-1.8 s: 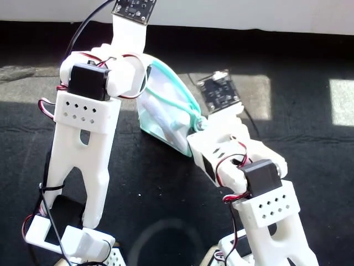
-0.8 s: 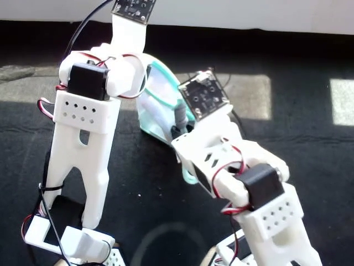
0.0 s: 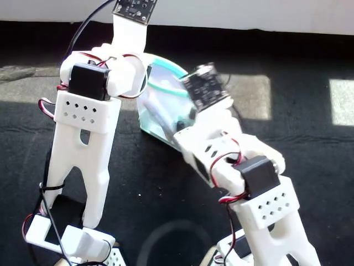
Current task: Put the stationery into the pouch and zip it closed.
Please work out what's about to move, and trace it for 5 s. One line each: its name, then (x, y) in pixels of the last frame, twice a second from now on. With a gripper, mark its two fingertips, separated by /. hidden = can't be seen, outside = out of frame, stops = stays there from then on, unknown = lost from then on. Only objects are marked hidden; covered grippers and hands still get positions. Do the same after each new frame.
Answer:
right gripper: (179, 122)/(192, 111) (191, 116)/(202, 115) (190, 124)/(200, 121) (191, 128)/(201, 125) (192, 132)/(203, 129) (190, 135)/(204, 131) (188, 131)/(203, 125) (184, 123)/(198, 118) (182, 113)/(196, 109) (183, 110)/(198, 106) (185, 106)/(201, 102)

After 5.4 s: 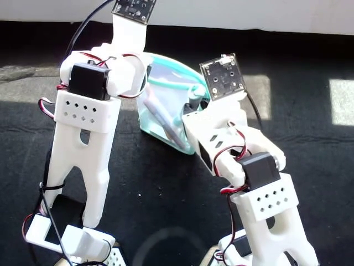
left gripper: (138, 80)/(145, 82) (138, 80)/(145, 82) (138, 80)/(145, 82) (139, 80)/(145, 82) (139, 80)/(145, 82) (139, 80)/(145, 82) (138, 80)/(145, 82) (139, 79)/(146, 81) (140, 74)/(148, 77) (140, 74)/(151, 79) (144, 86)/(159, 92)
right gripper: (186, 104)/(202, 100) (185, 92)/(202, 89) (185, 85)/(203, 82) (187, 85)/(207, 81) (189, 91)/(210, 87) (192, 103)/(207, 101) (200, 102)/(211, 99) (203, 100)/(216, 98) (206, 100)/(217, 97) (208, 94)/(219, 91) (212, 84)/(226, 81)

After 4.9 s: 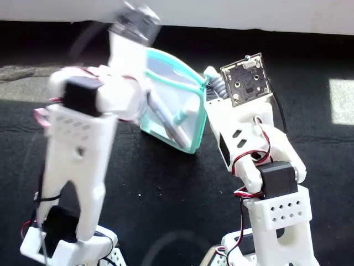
mesh pouch with teal trim: (171, 100) (188, 99) (195, 103) (199, 109) (201, 114) (203, 120) (196, 107) (188, 87) (195, 93) (190, 97) (192, 98)
left gripper: (138, 84)/(153, 91) (163, 89)/(181, 95) (174, 86)/(194, 96) (175, 82)/(197, 88) (157, 73)/(181, 76) (140, 64)/(165, 65) (136, 64)/(162, 66) (153, 76)/(179, 82) (177, 82)/(201, 93) (188, 80)/(210, 90) (195, 70)/(209, 84)
right gripper: (208, 84)/(222, 81) (227, 85)/(239, 82) (234, 98)/(245, 93) (235, 109)/(245, 104) (226, 94)/(237, 89) (217, 80)/(228, 75) (207, 61)/(218, 56) (203, 51)/(213, 47) stops

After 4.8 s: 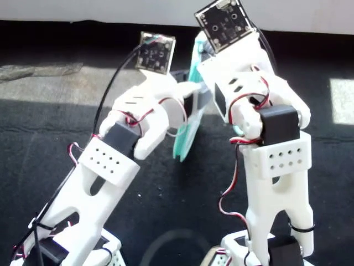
mesh pouch with teal trim: (192, 98) (191, 98) (180, 107) (170, 115) (164, 115) (161, 113) (160, 113) (160, 113) (160, 113) (159, 112) (157, 113)
left gripper: (194, 71)/(211, 87) (196, 68)/(205, 79) (181, 82)/(189, 89) (164, 91)/(173, 95) (153, 91)/(163, 93) (149, 88)/(158, 89) (147, 87)/(157, 88) (147, 87)/(157, 88) (147, 86)/(156, 88) (145, 86)/(154, 87) (141, 87)/(150, 88)
right gripper: (203, 52)/(213, 48) (202, 53)/(213, 48) (204, 55)/(214, 51) (205, 68)/(212, 64) (217, 77)/(223, 72) (206, 102)/(212, 95) (186, 104)/(195, 93) (175, 97)/(184, 85) (170, 94)/(177, 87) (163, 93)/(171, 87) (160, 86)/(169, 79)

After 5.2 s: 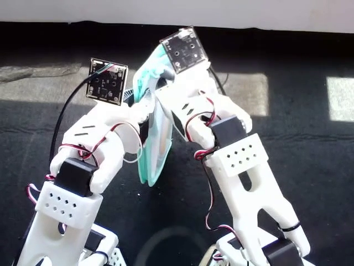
left gripper: (139, 88)/(149, 88) (139, 88)/(149, 89) (140, 88)/(149, 89) (140, 88)/(149, 89) (141, 93)/(150, 93) (141, 96)/(151, 96) (140, 96)/(150, 96) (138, 96)/(148, 96) (137, 96)/(147, 96) (135, 96)/(145, 96) (133, 95)/(143, 96)
right gripper: (159, 83)/(168, 76) (156, 85)/(164, 81) (157, 87)/(166, 80) (159, 89)/(169, 79) (170, 84)/(180, 71) (164, 96)/(175, 84) (153, 102)/(163, 93) (147, 96)/(157, 89) (145, 94)/(155, 85) (151, 102)/(158, 91) (148, 102)/(156, 89)

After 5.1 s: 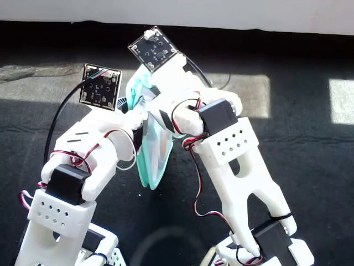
mesh pouch with teal trim: (153, 117) (154, 116) (154, 116) (154, 116) (155, 114) (157, 112) (151, 105) (144, 96) (139, 110) (132, 141) (123, 145)
left gripper: (132, 95)/(142, 96) (134, 96)/(144, 96) (134, 96)/(143, 96) (133, 95)/(143, 95) (137, 93)/(146, 93) (141, 90)/(150, 91) (139, 83)/(148, 86) (137, 75)/(147, 79) (141, 95)/(148, 101) (148, 137)/(149, 145) (145, 142)/(147, 151)
right gripper: (147, 102)/(155, 88) (142, 99)/(155, 85) (142, 98)/(155, 85) (145, 91)/(153, 82) (153, 82)/(160, 73) (161, 73)/(167, 65) (187, 68)/(193, 60) (218, 62)/(226, 54) (241, 61)/(250, 54) (255, 77)/(264, 71) (267, 96)/(277, 91)

